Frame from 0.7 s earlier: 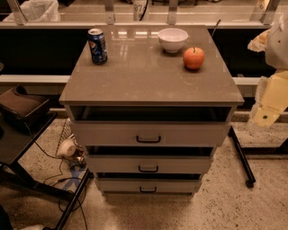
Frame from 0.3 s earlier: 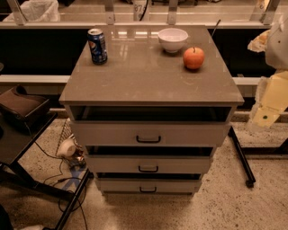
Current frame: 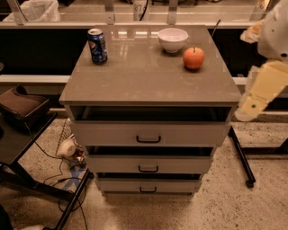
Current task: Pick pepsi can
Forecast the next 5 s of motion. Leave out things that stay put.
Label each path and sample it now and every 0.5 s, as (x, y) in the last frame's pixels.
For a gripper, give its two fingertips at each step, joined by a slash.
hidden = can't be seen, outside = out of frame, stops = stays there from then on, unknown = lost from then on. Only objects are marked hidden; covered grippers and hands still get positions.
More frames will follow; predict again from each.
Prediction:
blue Pepsi can: (98, 46) (98, 46) (98, 46) (98, 46) (98, 46) (98, 46) (98, 46) (98, 46) (95, 47) (90, 48) (86, 49)
robot gripper with yellow fingers: (241, 118)/(248, 88) (197, 83)/(209, 58) (168, 64)/(182, 44) (148, 56)/(164, 38) (135, 52)/(150, 36) (119, 48)/(134, 34) (103, 44)/(117, 31) (89, 40)/(101, 30) (76, 43)/(89, 33) (71, 48)/(81, 40) (73, 48)/(79, 43)

